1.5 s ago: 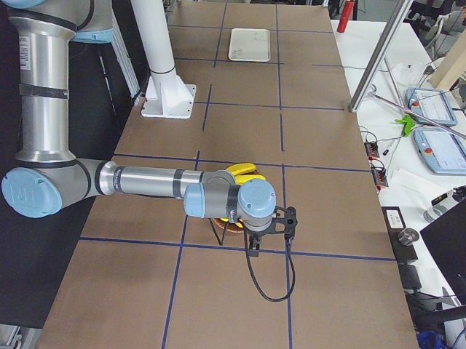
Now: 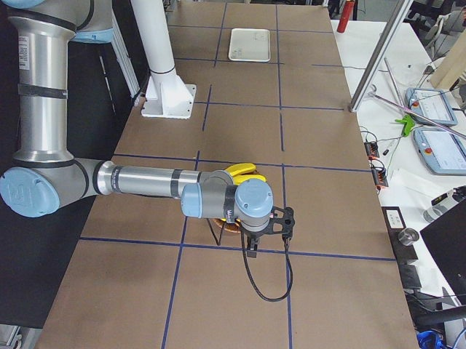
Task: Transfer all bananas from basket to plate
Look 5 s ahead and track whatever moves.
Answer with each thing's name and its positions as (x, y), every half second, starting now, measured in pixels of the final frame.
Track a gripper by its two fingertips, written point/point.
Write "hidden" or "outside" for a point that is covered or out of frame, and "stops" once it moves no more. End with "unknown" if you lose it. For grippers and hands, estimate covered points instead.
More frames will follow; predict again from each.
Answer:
robot's right gripper: (257, 222)/(254, 249) (258, 217)/(256, 244) (263, 189)/(266, 215) (254, 163)/(262, 185) (245, 147)/(251, 166) (228, 151)/(237, 168) (225, 160)/(233, 176) (224, 165)/(232, 178) (224, 167)/(230, 178) stops

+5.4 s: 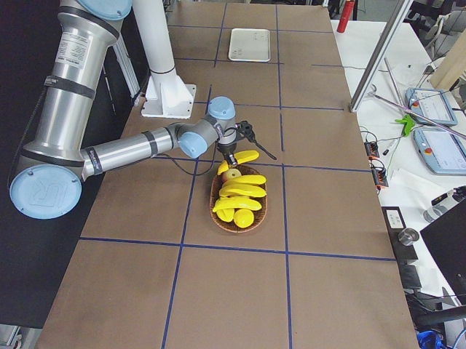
yellow banana: (238, 159) (255, 120) (264, 90) (260, 82) (255, 73) (253, 70) (253, 69) (252, 68) (256, 65) (267, 52) (264, 40)
robot's left gripper: outside outside/(265, 1) (276, 14)/(277, 17) (274, 36)/(279, 33) (261, 54)/(268, 50) (252, 67)/(259, 63) (249, 73)/(256, 69) (252, 74)/(255, 72) (258, 71)/(260, 70) (269, 59)/(271, 59) (265, 36)/(266, 37)
robot's right gripper: (229, 156)/(232, 163) (250, 111)/(250, 119) (252, 81)/(252, 89) (246, 74)/(246, 81) (240, 71)/(241, 78) (239, 67)/(239, 74) (239, 67)/(239, 74) (238, 66)/(238, 75) (237, 60)/(238, 78) (240, 61)/(240, 80) (250, 79)/(249, 97)

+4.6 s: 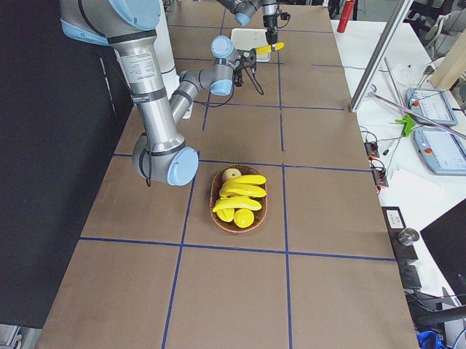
yellow banana: (269, 49) (262, 37) (257, 31) (255, 33) stops
robot's left gripper: (270, 54)/(272, 54) (262, 34)/(263, 36) (256, 32)/(257, 34) (255, 32)/(256, 35) (256, 29)/(258, 34) (258, 25)/(262, 30) (259, 32)/(263, 36) stops
robot's right gripper: (242, 64)/(242, 82) (251, 86)/(250, 104) (252, 108)/(253, 126) (254, 114)/(255, 132) (252, 128)/(255, 147) (246, 159)/(251, 179) (242, 184)/(245, 205) (233, 189)/(237, 209) (229, 193)/(232, 213) (229, 197)/(231, 214) (228, 197)/(230, 214)

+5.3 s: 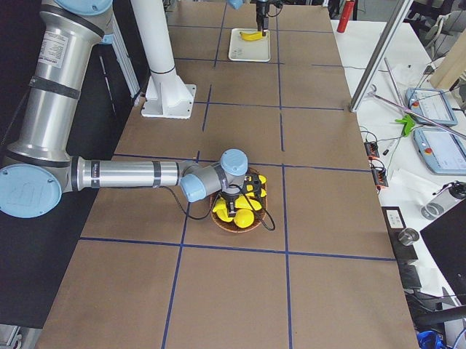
yellow banana: (237, 204) (251, 184) (264, 164) (268, 138) (262, 106) (256, 74) (254, 71) (252, 68) (257, 62) (263, 55) (266, 50)
robot's left gripper: (258, 33)/(263, 38) (258, 33)/(263, 38) (259, 34)/(263, 39) (258, 40)/(263, 45) (262, 51)/(268, 53) (265, 63)/(272, 60) (257, 70)/(265, 66) (251, 77)/(256, 74) (253, 77)/(255, 75) (263, 71)/(265, 69) (268, 54)/(269, 54)
robot's right gripper: (228, 198)/(230, 214) (233, 198)/(234, 205) (244, 182)/(245, 190) (266, 120)/(266, 128) (257, 84)/(256, 91) (243, 70)/(242, 77) (238, 65)/(237, 72) (238, 64)/(237, 71) (239, 57)/(238, 69) (244, 57)/(243, 76) (257, 81)/(256, 99)

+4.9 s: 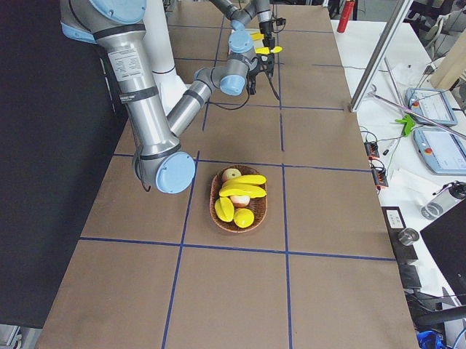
yellow banana: (267, 50) (262, 47) (257, 44) (252, 42) stops
robot's left gripper: (269, 59)/(271, 59) (258, 41)/(259, 42) (253, 38)/(255, 40) (250, 35)/(253, 39) (252, 27)/(256, 29) stops
robot's right gripper: (255, 73)/(254, 92) (255, 110)/(256, 128) (254, 119)/(255, 136) (247, 134)/(248, 152) (234, 161)/(237, 179) (230, 181)/(234, 198) (232, 185)/(235, 202) (233, 182)/(237, 198) (234, 186)/(237, 202) (234, 188)/(237, 200) (234, 187)/(235, 194)

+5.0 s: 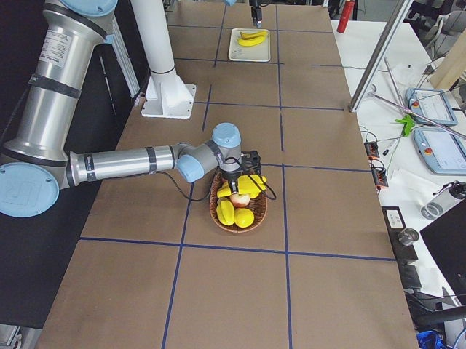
yellow banana: (241, 188) (252, 164) (258, 136) (253, 102) (249, 79) (247, 76) (246, 73) (246, 70) (250, 66) (252, 61) (252, 55)
robot's left gripper: (255, 28)/(258, 30) (255, 28)/(259, 30) (259, 35)/(263, 36) (262, 45)/(268, 44) (261, 51)/(268, 49) (251, 66)/(256, 64) (245, 75)/(250, 74) (246, 78)/(248, 78) (251, 75)/(253, 75) (263, 56)/(265, 56) (259, 45)/(260, 46)
robot's right gripper: (233, 186)/(235, 193) (236, 169)/(237, 177) (259, 122)/(259, 130) (252, 88)/(252, 95) (235, 74)/(235, 81) (233, 70)/(233, 77) (233, 69)/(233, 76) (233, 68)/(233, 76) (233, 60)/(234, 78) (235, 61)/(235, 79) (241, 75)/(241, 92)

